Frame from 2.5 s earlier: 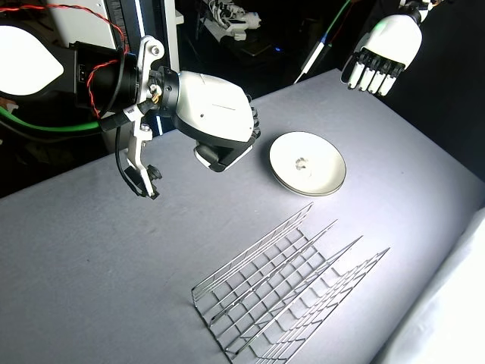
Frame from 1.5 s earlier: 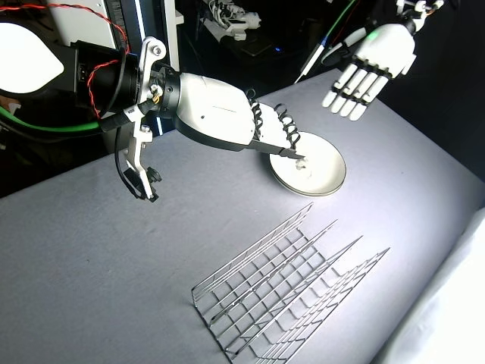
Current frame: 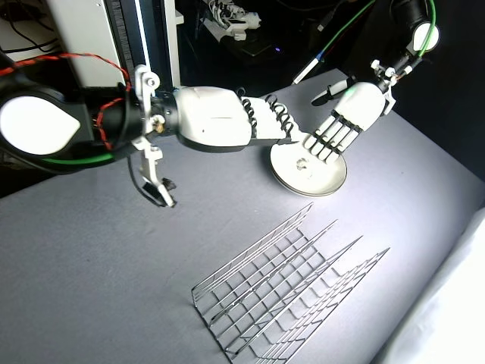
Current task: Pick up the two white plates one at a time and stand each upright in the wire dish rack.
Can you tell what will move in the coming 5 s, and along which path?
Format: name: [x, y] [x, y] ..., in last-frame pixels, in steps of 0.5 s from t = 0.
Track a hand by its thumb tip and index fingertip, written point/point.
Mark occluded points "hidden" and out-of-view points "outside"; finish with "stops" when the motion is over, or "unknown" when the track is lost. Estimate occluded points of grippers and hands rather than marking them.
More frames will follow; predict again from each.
white plate: [308, 162] [301, 162] [297, 163] [297, 165] [297, 166] [296, 165] [295, 165] [289, 160] [306, 151] [323, 143] [328, 156]
left robot hand: [227, 141]/[299, 133] [217, 159]/[294, 140] [217, 170]/[292, 148] [234, 181]/[295, 158] [256, 190]/[303, 165] [273, 184]/[302, 161] [271, 180]/[301, 157] [275, 174]/[307, 149] [293, 154]/[325, 133] [311, 134]/[343, 117] [316, 143]/[352, 126]
right robot hand: [313, 103]/[307, 146] [298, 107]/[292, 151] [289, 112]/[283, 154] [286, 113]/[281, 155] [285, 113]/[280, 155] [286, 115]/[283, 155] [304, 98]/[306, 147] [334, 74]/[355, 120] [331, 79]/[347, 125] [328, 84]/[339, 129] [324, 92]/[334, 138]

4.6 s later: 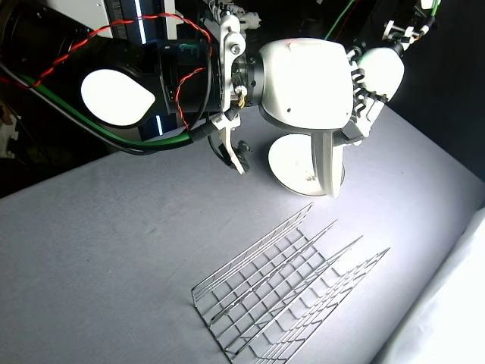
white plate: [327, 141] [329, 160] [331, 178] [321, 208] [304, 246] [291, 277] [288, 292] [290, 297] stops
white plate: [307, 165] [307, 165] [307, 165] [307, 165] [307, 165] [307, 165] [307, 165] [308, 164] [313, 163] [318, 161] [319, 161]
left robot hand: [314, 130]/[347, 114] [316, 146]/[353, 130] [318, 161]/[360, 145] [308, 188]/[349, 179] [290, 223]/[326, 224] [276, 252]/[313, 263] [273, 255]/[353, 267] [273, 220]/[400, 208] [267, 176]/[366, 138] [261, 165]/[337, 129] [263, 175]/[327, 146]
right robot hand: [327, 85]/[337, 130] [324, 94]/[333, 140] [320, 103]/[329, 149] [316, 108]/[326, 155] [312, 112]/[323, 159] [310, 115]/[321, 161] [309, 114]/[321, 160] [309, 114]/[321, 160] stops

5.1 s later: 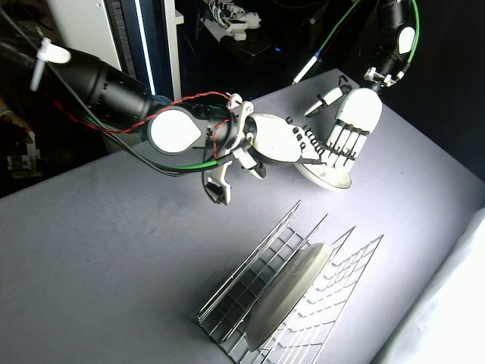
white plate: [319, 161] [321, 163] [320, 163] [319, 161] [317, 159] [311, 152] [304, 145] [313, 141] [332, 140] [327, 164] [314, 192]
left robot hand: [264, 177]/[325, 149] [274, 183]/[328, 157] [283, 179]/[326, 156] [293, 171]/[323, 153] [292, 165]/[322, 149] [290, 151]/[320, 138] [289, 136]/[319, 126] [297, 129]/[329, 117] [312, 126]/[347, 109] [304, 148]/[344, 133] [293, 174]/[334, 164]
right robot hand: [305, 115]/[321, 162] [305, 115]/[321, 162] [305, 116]/[321, 162] [306, 116]/[322, 162] [310, 116]/[326, 162] [324, 115]/[344, 161] [338, 113]/[362, 159] [346, 108]/[368, 157] [348, 101]/[365, 154] [345, 97]/[366, 147] [343, 98]/[366, 145]

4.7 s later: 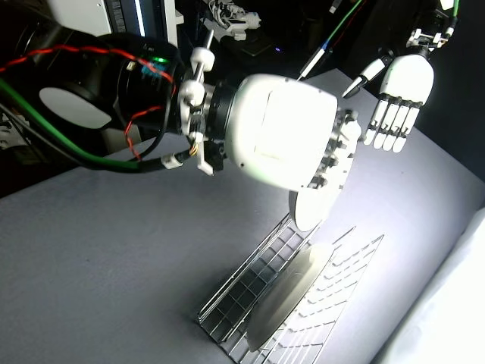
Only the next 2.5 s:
white plate: [290, 297] [290, 297] [290, 297] [308, 312] stops
white plate: [322, 176] [309, 202] [296, 228] [298, 248] stops
wire dish rack: [288, 292] [287, 292] [286, 292] [304, 303] stops
left robot hand: [299, 159]/[341, 146] [289, 184]/[329, 176] [279, 209]/[316, 206] [277, 209]/[367, 215] [275, 184]/[384, 156] [252, 146]/[359, 114]
right robot hand: [343, 96]/[366, 143] [343, 100]/[365, 147] [342, 103]/[365, 150] [341, 103]/[363, 150] [339, 101]/[360, 148] [336, 91]/[354, 137]

